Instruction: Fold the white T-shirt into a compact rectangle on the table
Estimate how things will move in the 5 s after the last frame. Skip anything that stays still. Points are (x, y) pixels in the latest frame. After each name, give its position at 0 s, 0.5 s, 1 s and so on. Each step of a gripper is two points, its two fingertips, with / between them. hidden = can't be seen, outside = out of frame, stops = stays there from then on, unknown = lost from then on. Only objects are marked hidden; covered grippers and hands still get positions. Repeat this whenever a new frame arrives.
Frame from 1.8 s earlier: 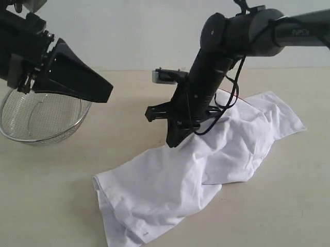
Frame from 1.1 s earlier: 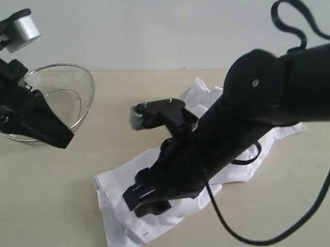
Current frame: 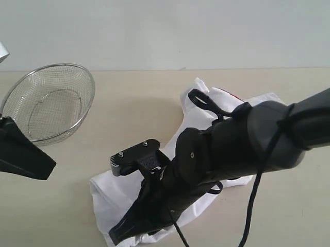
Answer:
white T-shirt: (195, 165) (194, 162) (194, 161) (195, 159) (196, 158) (196, 158) (195, 158) (194, 157) (193, 154) (194, 141) (205, 137)
robot's left gripper: (50, 169)/(54, 170) (50, 169)/(54, 170) (75, 218)/(79, 217) (74, 202)/(96, 190) (81, 197)/(101, 179) (93, 200)/(111, 179) (101, 192)/(103, 190) (96, 197)/(97, 196) (80, 201)/(82, 200) (90, 151)/(92, 150) (70, 86)/(71, 85)
robot's right gripper: (135, 229)/(142, 224) (131, 208)/(132, 208) (130, 204)/(131, 204) (128, 196)/(129, 196) (126, 191)/(127, 191) (126, 189)/(127, 189) (125, 188)/(126, 187) (120, 171)/(121, 170) (144, 149)/(145, 149) (205, 117)/(205, 117) (229, 83)/(230, 83)

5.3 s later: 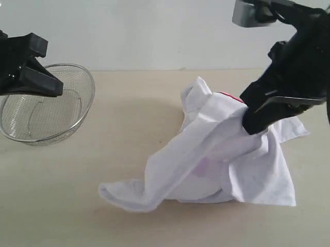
white T-shirt: (221, 152) (223, 163) (226, 174) (227, 177) (225, 177) (221, 178) (219, 178) (219, 178) (219, 178) (222, 178) (226, 180)
robot's left gripper: (61, 92)/(63, 91) (84, 130)/(86, 129) (147, 209)/(149, 209) (148, 235)/(150, 235) (129, 239)/(131, 240) (113, 225)/(115, 226) (104, 215)/(106, 215) (102, 199)/(104, 199) (102, 188)/(104, 189) stops
robot's right gripper: (248, 128)/(249, 128) (287, 237)/(288, 237) outside (256, 219)/(257, 219) (249, 207)/(249, 207) (206, 178)/(206, 178) (247, 202)/(247, 202) (253, 216)/(253, 216) (260, 227)/(260, 227) (282, 221)/(282, 221) (302, 186)/(302, 186)

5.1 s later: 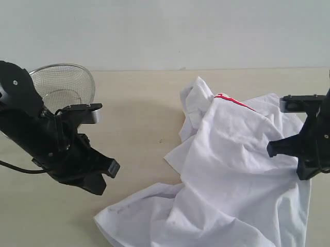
white T-shirt: (227, 180) (227, 180) (227, 180) (227, 180) (227, 180) (227, 180) (227, 180) (227, 180) (227, 180) (232, 178) (238, 176)
robot's left gripper: (102, 189)/(104, 190) (116, 144)/(118, 144) (130, 123)/(132, 123) (130, 123)/(132, 123) (130, 123)/(132, 123) (130, 123)/(132, 124) (130, 123)/(132, 124) (131, 123)/(133, 123) (131, 123)/(133, 123) (131, 123)/(133, 123) (138, 118)/(139, 118)
robot's right gripper: (303, 178)/(303, 178) (297, 118)/(297, 118) (274, 121)/(274, 121) (284, 121)/(284, 121) (291, 120)/(291, 120) (277, 95)/(277, 95) (264, 109)/(264, 109) (271, 109)/(272, 109) (281, 110)/(281, 110) (290, 105)/(291, 105) (287, 72)/(287, 72)

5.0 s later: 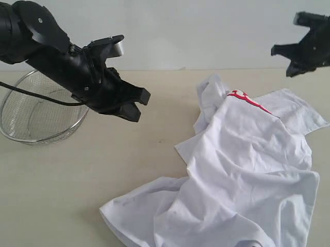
white T-shirt: (238, 176) (238, 176) (238, 176) (238, 176) (227, 172) (219, 169) (219, 169) (219, 169) (218, 169) (217, 169) (213, 168)
wire mesh basket: (47, 104) (47, 104) (47, 104) (47, 104) (47, 104) (47, 104) (47, 104) (47, 104) (47, 104) (47, 104) (34, 104)
robot's left gripper: (138, 118)/(139, 118) (171, 104)/(191, 101) (155, 120)/(175, 120) (147, 128)/(166, 129) (146, 116)/(158, 116) (156, 132)/(167, 132) (172, 147)/(174, 147) (171, 151)/(173, 151) (160, 149)/(161, 149) (145, 147)/(147, 146) (124, 127)/(125, 127)
robot's right gripper: (287, 72)/(287, 72) (201, 68)/(220, 73) (205, 82)/(223, 81) (205, 96)/(216, 95) (184, 79)/(184, 79) (177, 69)/(181, 71) (173, 69)/(185, 72) (180, 66)/(180, 66) (233, 64)/(233, 64) (244, 97)/(244, 97) (249, 100)/(249, 100)

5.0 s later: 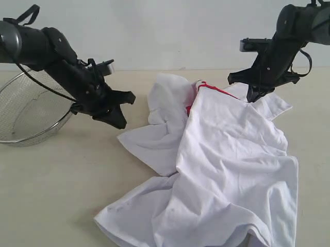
white T-shirt: (213, 168) (213, 168) (212, 168) (208, 167) (207, 166) (207, 166) (207, 166) (207, 166) (207, 166) (199, 165) (195, 165)
robot's left gripper: (124, 127)/(125, 127) (159, 142)/(160, 142) (144, 140)/(145, 140) (126, 133)/(128, 133) (118, 115)/(120, 115) (134, 106)/(136, 106) (180, 128)/(182, 128) (181, 142)/(182, 142) (166, 141)/(168, 141) (146, 133)/(147, 133) (136, 111)/(138, 111)
robot's right gripper: (249, 100)/(249, 100) (249, 102)/(250, 102) (251, 103)/(252, 103) (257, 112)/(257, 112) (279, 111)/(279, 111) (266, 86)/(266, 86) (261, 78)/(261, 78) (240, 119)/(240, 119) (235, 134)/(236, 134) (236, 133)/(236, 133) (238, 140)/(239, 140)

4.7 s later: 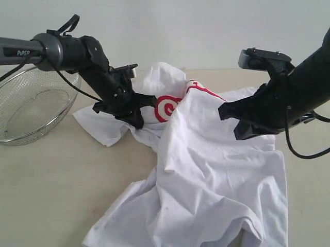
robot's left gripper: (139, 125)/(140, 125) (137, 108)/(138, 108) (128, 199)/(130, 200) (134, 208)/(136, 208) (127, 210)/(128, 210) (103, 215)/(105, 216) (98, 224)/(100, 225) (89, 238)/(91, 239) (84, 232)/(86, 233) (86, 225)/(88, 225) (91, 222)/(92, 223)
robot's right gripper: (237, 136)/(237, 136) (243, 145)/(243, 145) (256, 173)/(256, 173) (252, 176)/(252, 176) (249, 177)/(249, 177) (249, 177)/(249, 177) (254, 180)/(254, 180) (257, 190)/(257, 190) (270, 213)/(270, 213) (271, 231)/(271, 231) (268, 243)/(269, 243)

